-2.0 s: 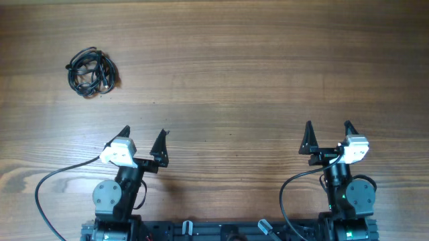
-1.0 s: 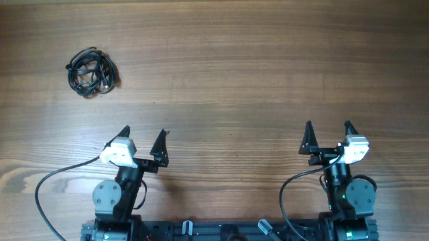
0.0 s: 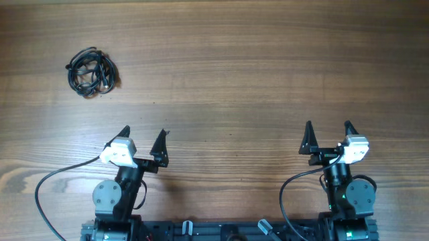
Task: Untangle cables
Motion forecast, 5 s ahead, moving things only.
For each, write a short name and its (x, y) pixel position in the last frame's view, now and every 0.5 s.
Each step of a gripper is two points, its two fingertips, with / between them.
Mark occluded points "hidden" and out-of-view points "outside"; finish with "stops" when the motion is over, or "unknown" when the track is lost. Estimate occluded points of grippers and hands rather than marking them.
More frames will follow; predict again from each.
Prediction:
robot's left gripper: (129, 127)/(162, 131) (129, 127)/(162, 131) (129, 127)/(162, 131) (129, 127)/(162, 131) (129, 127)/(162, 131) (129, 127)/(162, 131) (129, 127)/(162, 131) (129, 127)/(162, 131) (129, 127)/(162, 130) (125, 125)/(157, 127) (126, 121)/(159, 118)

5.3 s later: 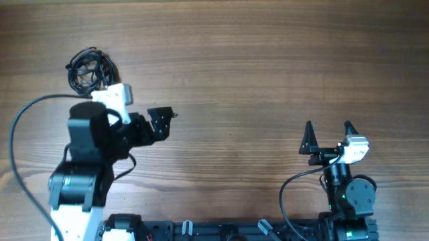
tangled black cable bundle: (91, 72) (91, 72) hidden (91, 72) (91, 72) (119, 73) (155, 74) (180, 101) (185, 115) stops
robot's left gripper: (140, 114)/(170, 110) (165, 121)/(165, 121) (141, 91)/(141, 91) (96, 65)/(109, 56) (81, 72)/(92, 61) (95, 71)/(96, 71) (137, 69)/(137, 69) (177, 116)/(179, 116) (167, 125)/(196, 116) (177, 139)/(191, 136) (174, 136)/(190, 131)

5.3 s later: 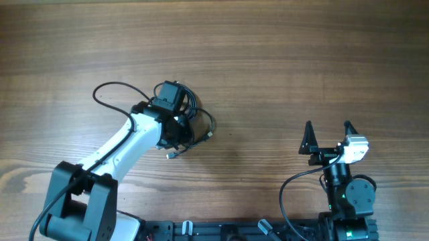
tangled black cable bundle: (184, 117) (188, 111) (199, 102) (206, 104) (203, 114) (201, 123) (201, 123) (201, 123) (202, 123) (206, 123) (210, 129)
robot's left gripper: (178, 140)/(187, 137) (183, 130)/(183, 130) (198, 112)/(199, 112) (191, 117)/(192, 117) (188, 111)/(188, 111) (178, 116)/(191, 118) (178, 124)/(181, 125) (178, 126)/(182, 127) (181, 130)/(186, 131) (187, 134)/(187, 134) (200, 136)/(200, 136)
robot's right gripper: (309, 122)/(345, 122) (309, 122)/(345, 122) (309, 122)/(345, 122) (309, 122)/(345, 122) (297, 127)/(329, 121) (275, 122)/(298, 111) (251, 119)/(261, 124) (226, 124)/(242, 127) (225, 119)/(243, 122) (228, 120)/(241, 122) (217, 113)/(225, 113)

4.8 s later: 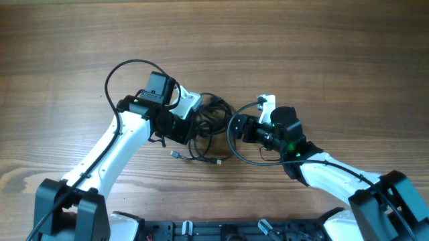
tangled black cable bundle: (209, 126) (210, 132) (209, 132) (208, 138) (202, 143) (195, 137) (192, 134) (193, 134) (193, 133) (194, 130) (203, 124)
robot's left gripper: (195, 134)/(195, 134) (203, 137)/(203, 137) (200, 134)/(200, 134) (197, 137)/(197, 137) (198, 138)/(198, 138) (185, 125)/(186, 125) stops
robot's right gripper: (226, 119)/(238, 120) (227, 128)/(238, 136) (220, 123)/(232, 125) (219, 128)/(233, 127) (215, 131)/(229, 136) (209, 142)/(222, 146) (207, 136)/(218, 137) (202, 133)/(213, 128) (206, 124)/(218, 113) (205, 127)/(213, 119) (230, 99)/(230, 99)

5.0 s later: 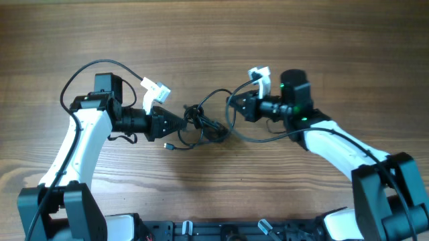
tangled black cable bundle: (203, 124) (203, 125) (203, 126) (202, 127) (201, 127) (200, 127) (206, 123) (211, 121) (214, 122) (206, 126) (201, 128)
robot's right gripper: (230, 99)/(230, 99) (259, 88)/(259, 88) (264, 107)/(266, 109) (244, 110)/(250, 110) (201, 134)/(210, 128) (196, 126)/(203, 121) (220, 108)/(220, 108) (249, 102)/(249, 102) (265, 110)/(266, 110) (271, 109)/(276, 111) (248, 106)/(258, 108)

